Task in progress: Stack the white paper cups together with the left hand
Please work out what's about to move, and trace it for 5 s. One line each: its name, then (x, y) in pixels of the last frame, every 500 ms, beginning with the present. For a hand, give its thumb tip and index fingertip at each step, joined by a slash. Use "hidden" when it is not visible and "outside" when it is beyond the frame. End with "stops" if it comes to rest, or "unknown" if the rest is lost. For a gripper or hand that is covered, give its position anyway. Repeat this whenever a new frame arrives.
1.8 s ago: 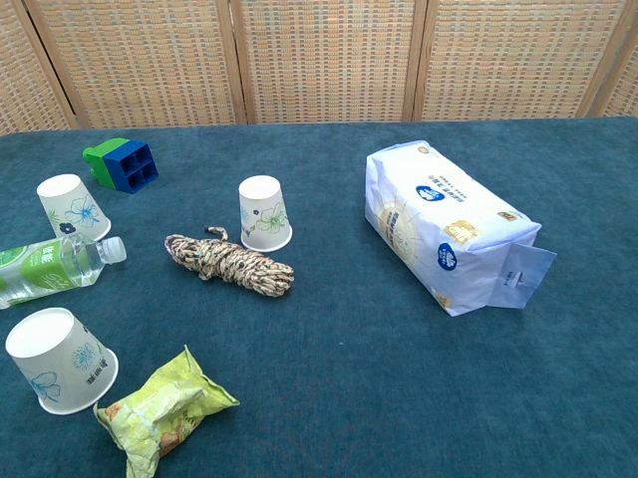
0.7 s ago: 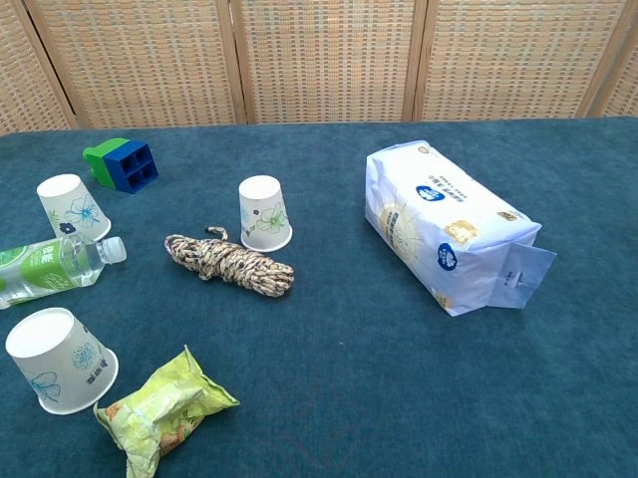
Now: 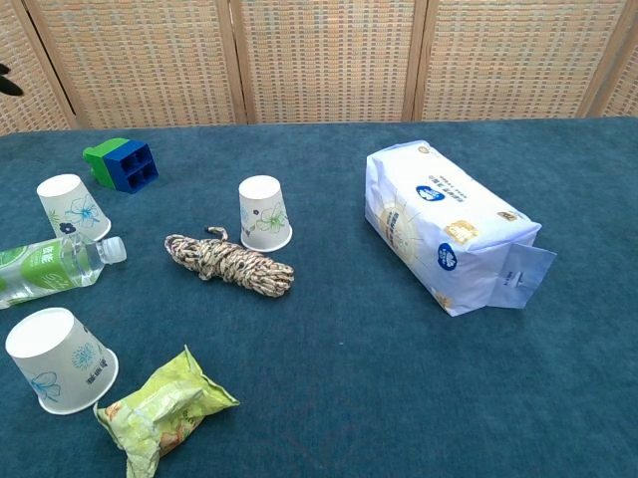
white paper cup with green flower print: (264, 214) (264, 214) (264, 214) (264, 214) (264, 214) (267, 214) (251, 181) (165, 174) (36, 247) (7, 296) (35, 327)
left robot hand: (0, 151)/(22, 94) (99, 156)/(139, 101) (177, 171)/(220, 123) (223, 189)/(260, 147) (241, 202)/(277, 163) (249, 208)/(274, 177) (229, 175)/(256, 141) (124, 167)/(170, 129) (18, 240)/(32, 192) (0, 292)/(3, 245) (0, 304)/(53, 244)

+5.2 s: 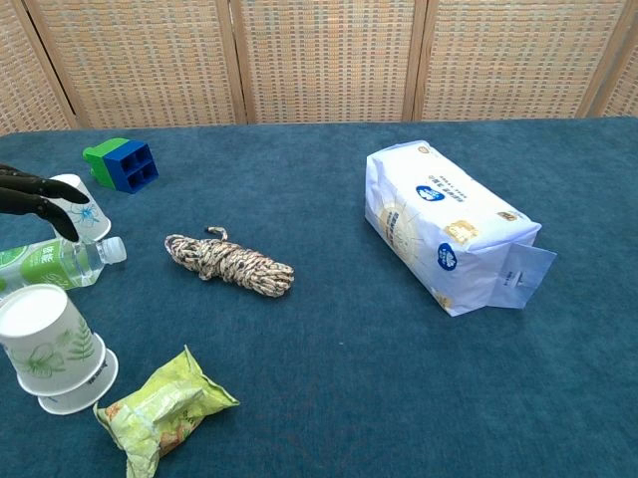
white paper cup with green flower print: (49, 340) (57, 355) stops
white paper cup with blue flower print: (74, 210) (74, 210) (74, 210) (74, 210) (74, 210) (74, 211) (80, 196) (76, 168) (40, 197) (11, 263) (23, 308)
left robot hand: (0, 307)/(77, 240) (0, 184)/(51, 122) (0, 139)/(6, 81) (18, 173)/(48, 127) (30, 194)/(61, 156) (43, 205)/(67, 173) (52, 190)/(70, 160) (35, 159)/(65, 121) (2, 186)/(30, 140) (0, 253)/(3, 203) (0, 285)/(29, 227)

